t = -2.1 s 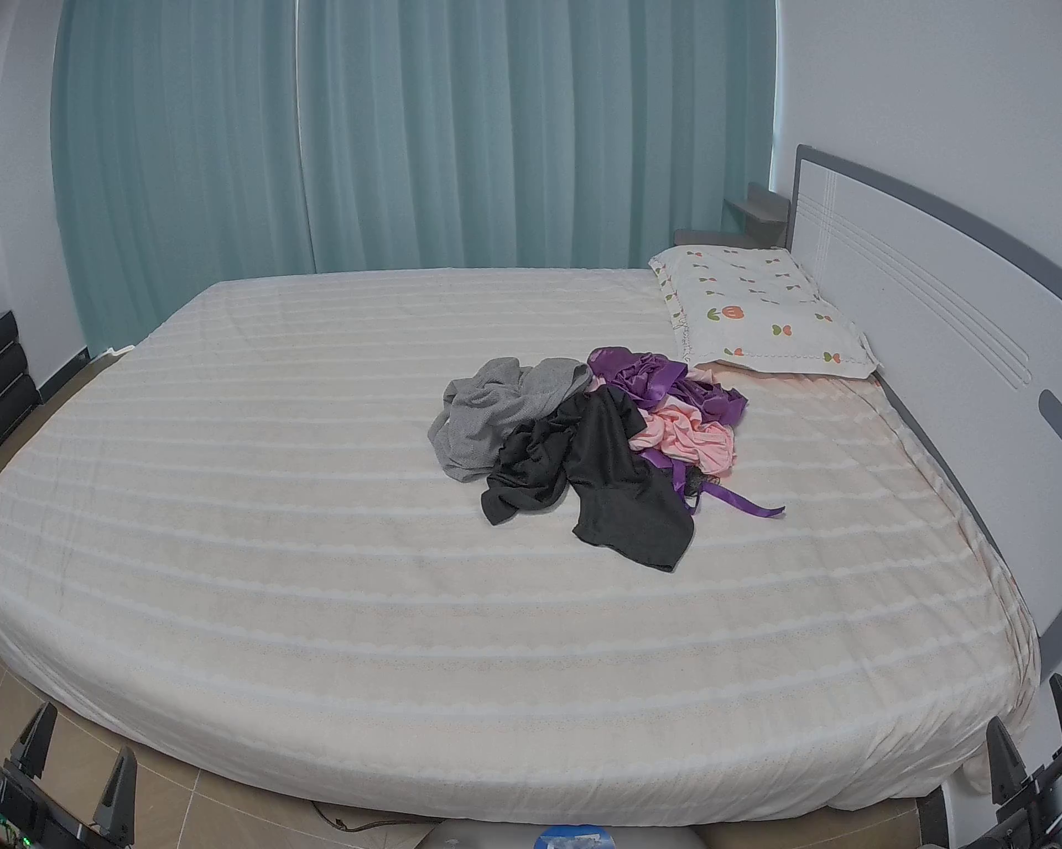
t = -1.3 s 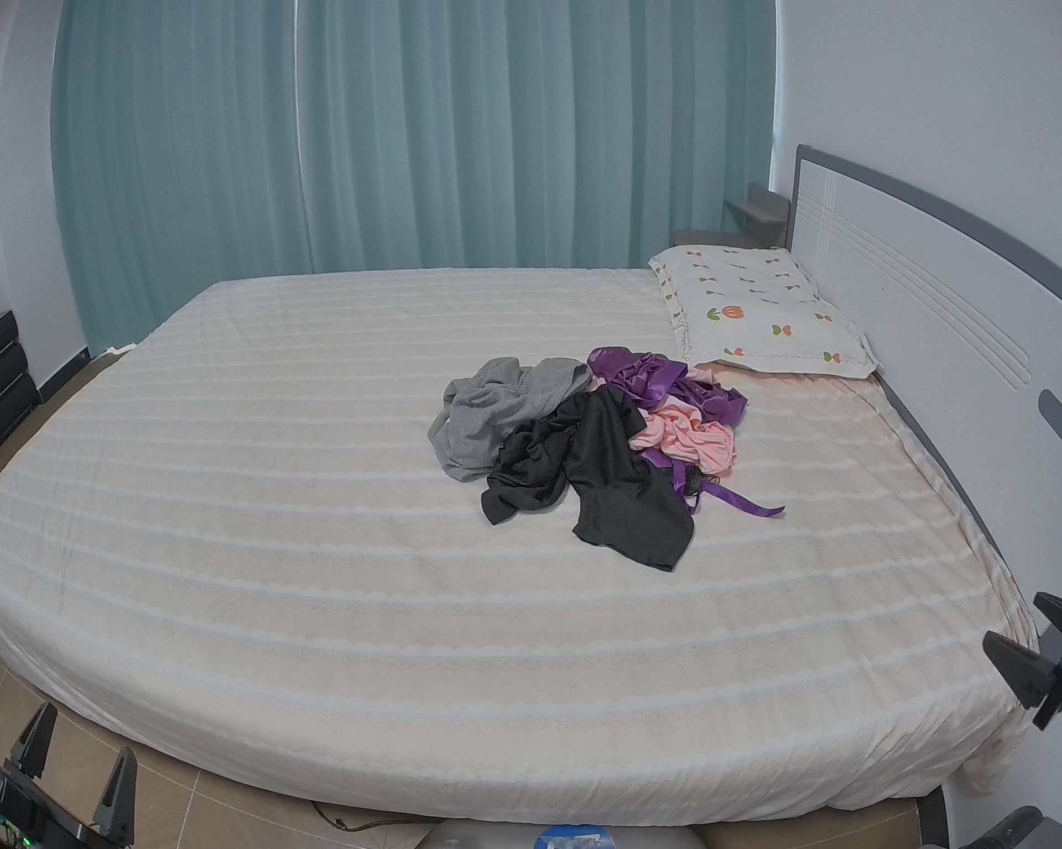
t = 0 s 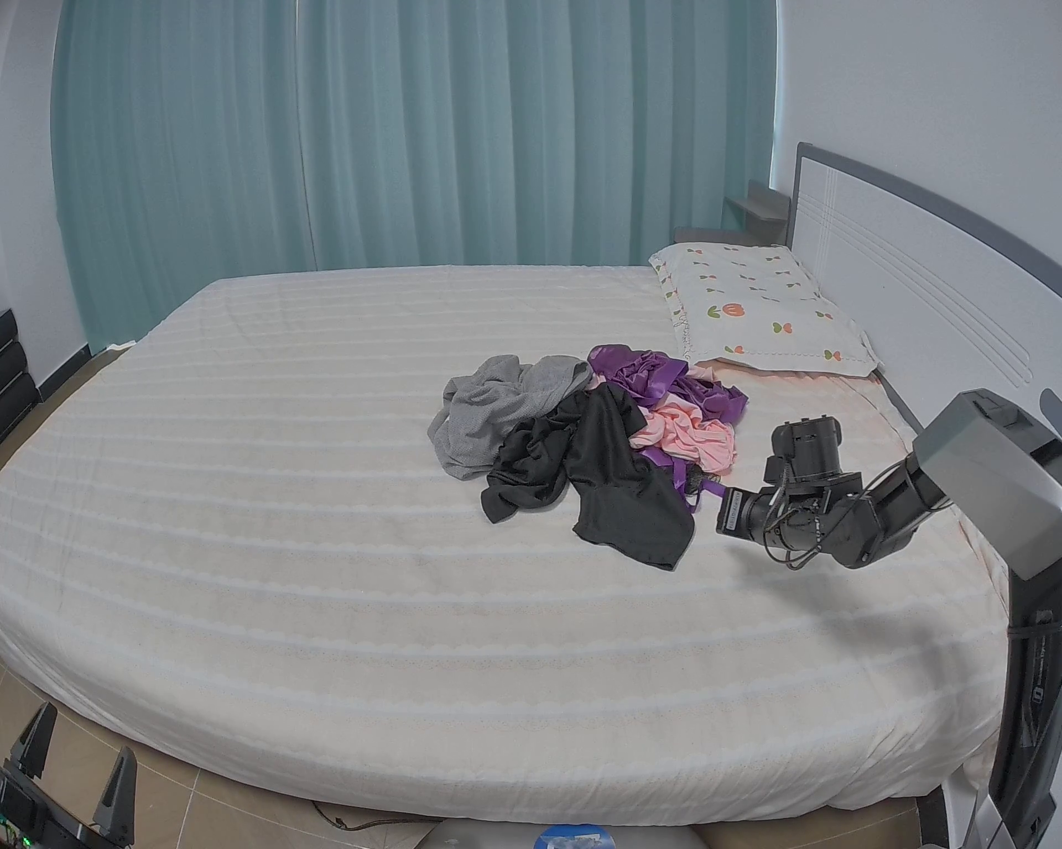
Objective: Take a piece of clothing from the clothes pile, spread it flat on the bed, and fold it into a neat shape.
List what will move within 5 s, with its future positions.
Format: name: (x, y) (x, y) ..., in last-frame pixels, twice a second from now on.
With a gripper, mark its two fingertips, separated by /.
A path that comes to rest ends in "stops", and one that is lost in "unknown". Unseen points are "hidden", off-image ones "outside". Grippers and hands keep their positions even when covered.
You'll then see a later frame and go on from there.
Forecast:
black T-shirt: (591, 474) (591, 474) (591, 474) (591, 474) (596, 479) (620, 497) (652, 518) (666, 535) (677, 546) stops
robot's left gripper: (55, 707)/(130, 751) (56, 708)/(130, 751) (56, 708)/(130, 751) (55, 708)/(130, 751) (55, 707)/(130, 751) (55, 707)/(130, 751) (55, 707)/(130, 751) (57, 708)/(132, 752) (37, 689)/(103, 730) (99, 703)/(178, 766) (154, 667)/(230, 717)
robot's right gripper: (721, 515)/(725, 516) (644, 510)/(700, 535) (633, 510)/(686, 537) (616, 501)/(657, 527) (655, 533)/(658, 535) (693, 540)/(695, 543) (758, 452)/(760, 455) (766, 407)/(767, 410) (785, 421)/(786, 424) (783, 428)/(784, 431) (778, 434)/(779, 437)

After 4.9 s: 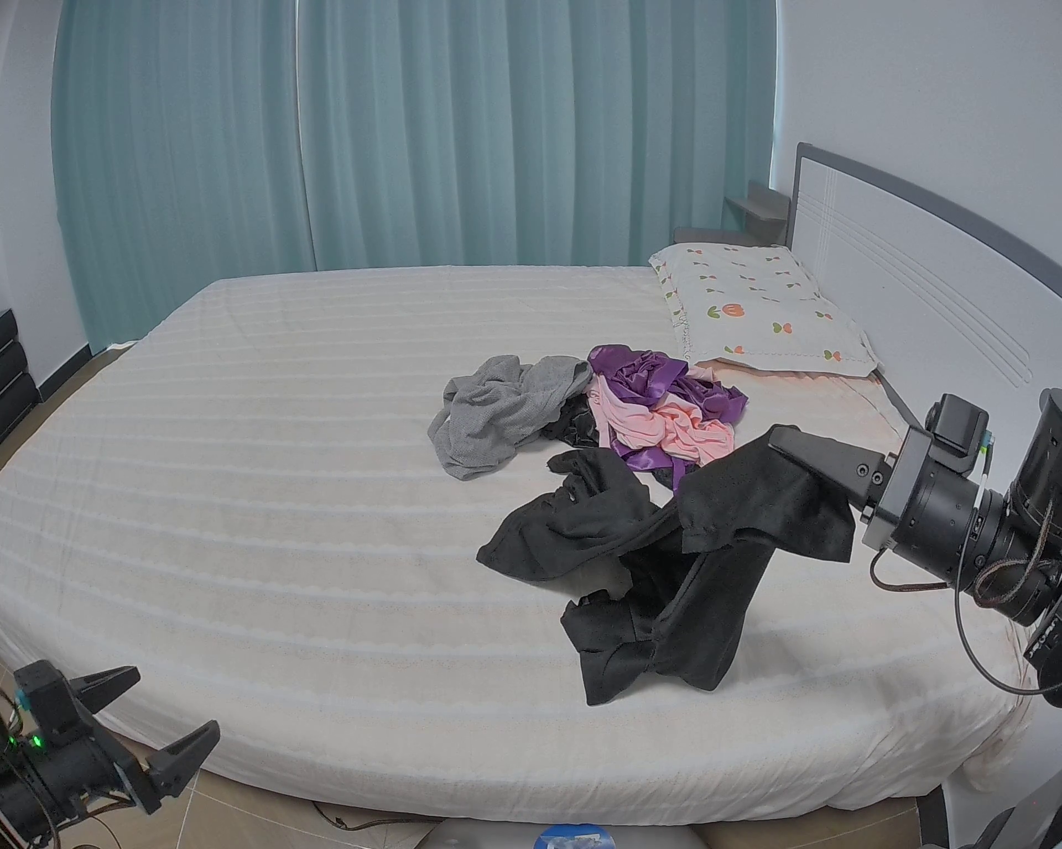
black T-shirt: (677, 552) (673, 553) (672, 549) (680, 520) (686, 505) (679, 514) (657, 539) (632, 567) (596, 601) (591, 607) (591, 597)
robot's left gripper: (139, 677)/(216, 730) (240, 645)/(315, 678) (383, 605)/(460, 625) (458, 580)/(532, 598) (482, 559)/(552, 574) (513, 556)/(517, 556) (468, 517)/(473, 516) (375, 540)/(380, 538) (352, 624)/(356, 621) (342, 635)/(346, 632) (344, 628)/(348, 626)
robot's right gripper: (780, 432)/(781, 435) (772, 440)/(773, 443) (768, 433)/(769, 436) (754, 348)/(755, 352) (747, 325)/(747, 330) (756, 338)/(757, 342) (750, 398)/(751, 401) (773, 431)/(775, 434) (762, 517)/(764, 519) (757, 520)/(759, 523) (771, 510)/(773, 513)

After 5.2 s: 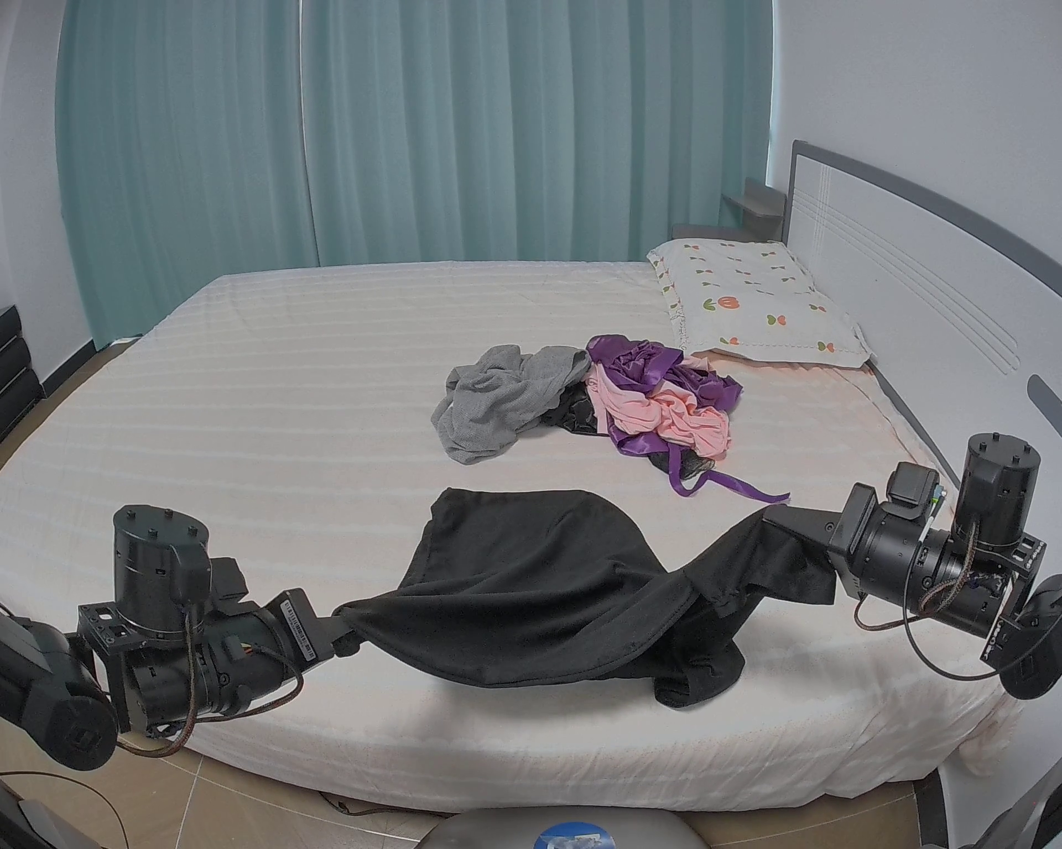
black T-shirt: (591, 594) (591, 592) (600, 592) (609, 592) (618, 592) (633, 600) (647, 607) (653, 612) (659, 615) (653, 603) (647, 590)
robot's left gripper: (344, 630)/(349, 627) (342, 624)/(347, 621) (337, 621)/(341, 619) (333, 614)/(337, 611) (331, 609)/(335, 606) (332, 610)/(336, 608) (334, 613)/(338, 610) (334, 613)/(338, 610) (332, 615)/(337, 612) (324, 619)/(328, 616) (268, 603)/(272, 600)
robot's right gripper: (771, 510)/(773, 513) (777, 505)/(779, 508) (778, 504)/(780, 507) (787, 493)/(789, 496) (789, 491)/(792, 494) (790, 494)/(792, 497) (789, 495)/(792, 498) (789, 495)/(792, 498) (788, 496)/(791, 499) (799, 500)/(802, 503) (885, 453)/(887, 457)

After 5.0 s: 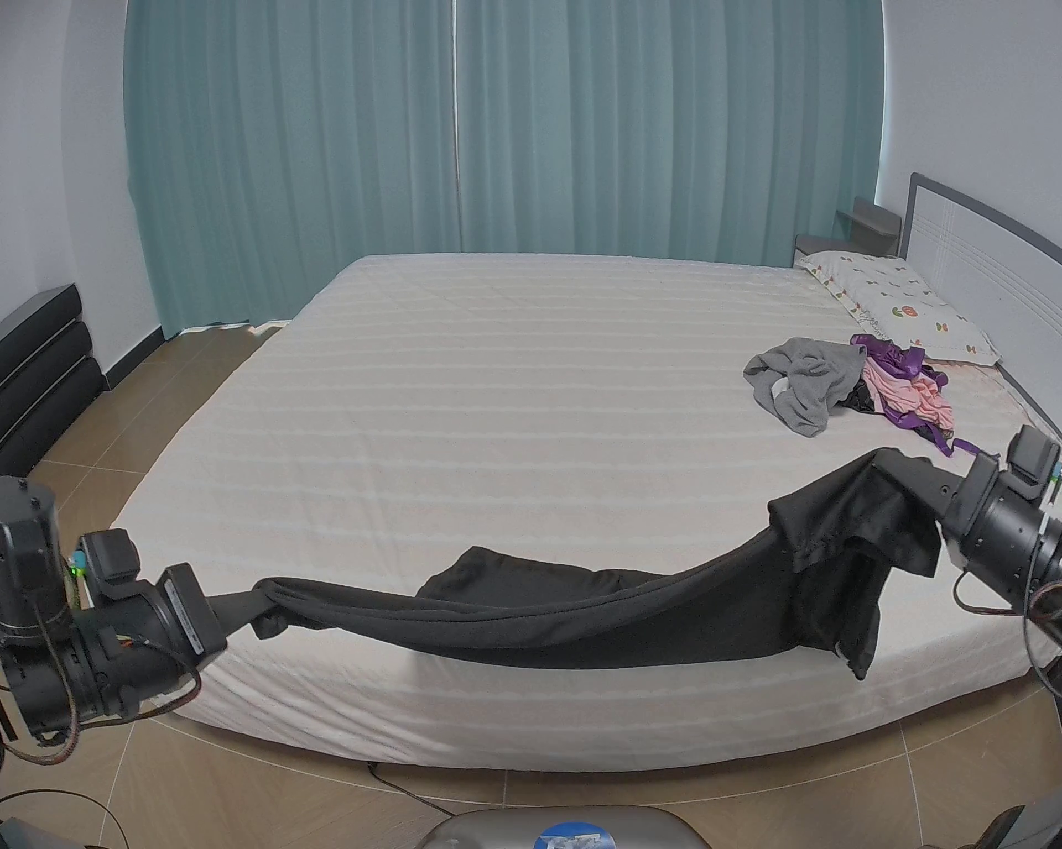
black T-shirt: (647, 590) (637, 581) (626, 573) (616, 578) (607, 642) (601, 655) (601, 655) (601, 655) (601, 648) (612, 636) (585, 633)
robot's left gripper: (268, 603)/(272, 600) (223, 428)/(226, 423) (337, 368)/(341, 363) (390, 389)/(394, 385) (426, 439)/(429, 435) (406, 512)/(457, 470) (360, 541)/(405, 483) (343, 623)/(387, 557) (345, 657)/(387, 588) (350, 665)/(392, 596) (358, 671)/(403, 604)
robot's right gripper: (885, 453)/(887, 457) (996, 265)/(996, 271) (884, 261)/(887, 265) (818, 335)/(821, 338) (781, 428)/(783, 430) (746, 480)/(788, 513) (799, 451)/(831, 502) (816, 488)/(843, 544) (817, 513)/(844, 569) stops

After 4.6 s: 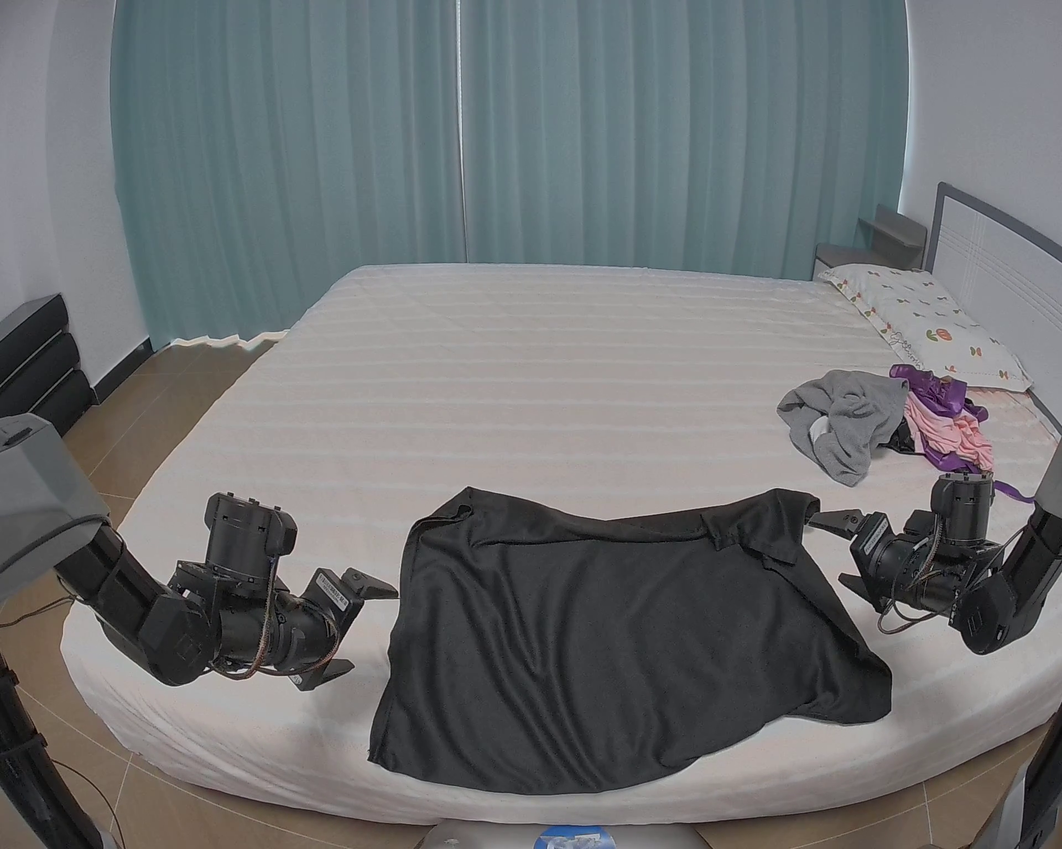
black T-shirt: (616, 633) (577, 633) (541, 640) (536, 619) (539, 597) (541, 585) (541, 585) (541, 585) (542, 583) (543, 579) (543, 559)
robot's left gripper: (351, 665)/(394, 597) (359, 672)/(404, 605) (355, 672)/(401, 605) (354, 674)/(400, 607) (323, 711)/(374, 652) (298, 718)/(349, 666) (296, 697)/(336, 653) (305, 676)/(308, 673) (295, 667)/(298, 664) (285, 643)/(287, 640) (277, 613)/(278, 609)
robot's right gripper: (813, 519)/(841, 575) (812, 519)/(840, 575) (798, 535)/(830, 586) (794, 542)/(826, 593) (792, 547)/(825, 597) (790, 554)/(824, 603) (784, 563)/(820, 610) (765, 615)/(812, 641) (757, 610)/(803, 623) (777, 576)/(780, 578) (769, 475)/(772, 477)

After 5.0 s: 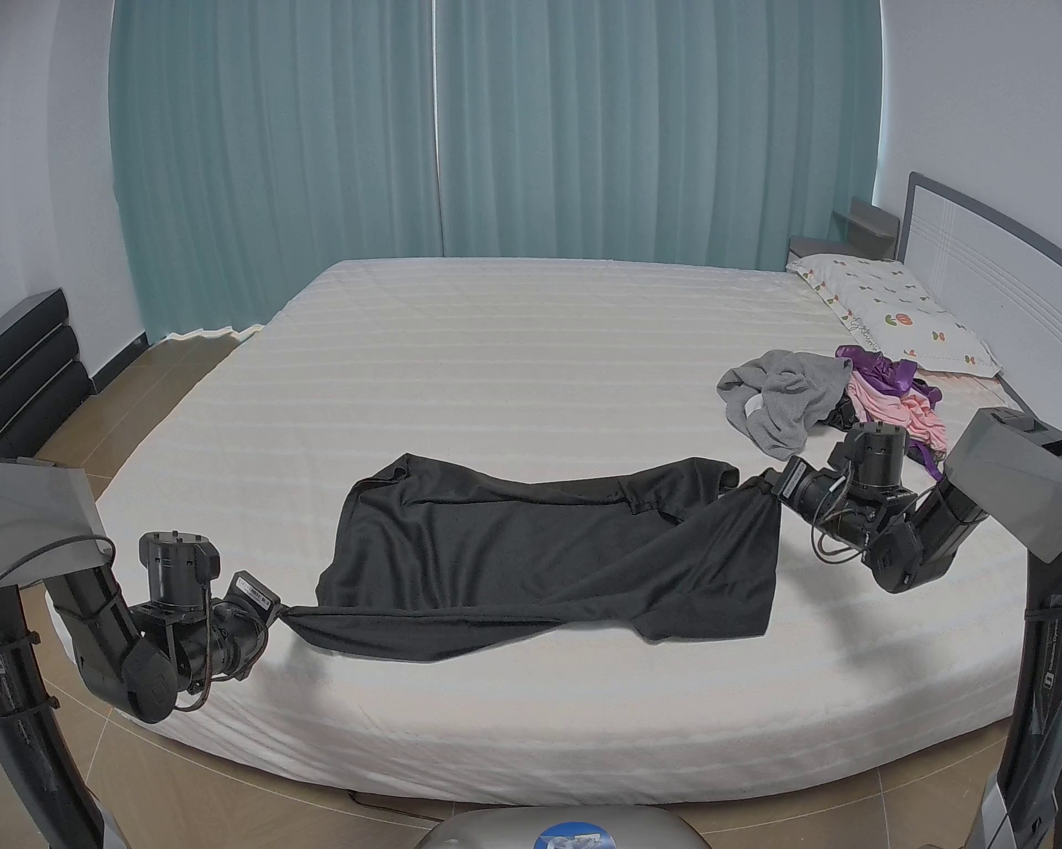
black T-shirt: (543, 559) (526, 546) (527, 547) (528, 549) (528, 549) (531, 551) (537, 557) (548, 578) (553, 599) (549, 610) (548, 612)
robot's left gripper: (277, 613)/(278, 609) (277, 614)/(279, 611) (281, 624)/(283, 620) (282, 629)/(284, 625) (282, 632)/(284, 629) (282, 631)/(284, 628) (277, 626)/(278, 622) (265, 646)/(267, 643) (275, 685)/(278, 683) (269, 715)/(319, 676) (260, 692)/(311, 641)
robot's right gripper: (769, 475)/(772, 477) (751, 442)/(754, 443) (726, 470)/(770, 501) (741, 557)/(787, 590) (702, 565)/(743, 607) (720, 592)/(723, 594) (765, 593)/(767, 595) (822, 650)/(825, 652) (838, 718)/(841, 719) (787, 695)/(846, 707) (784, 641)/(836, 660)

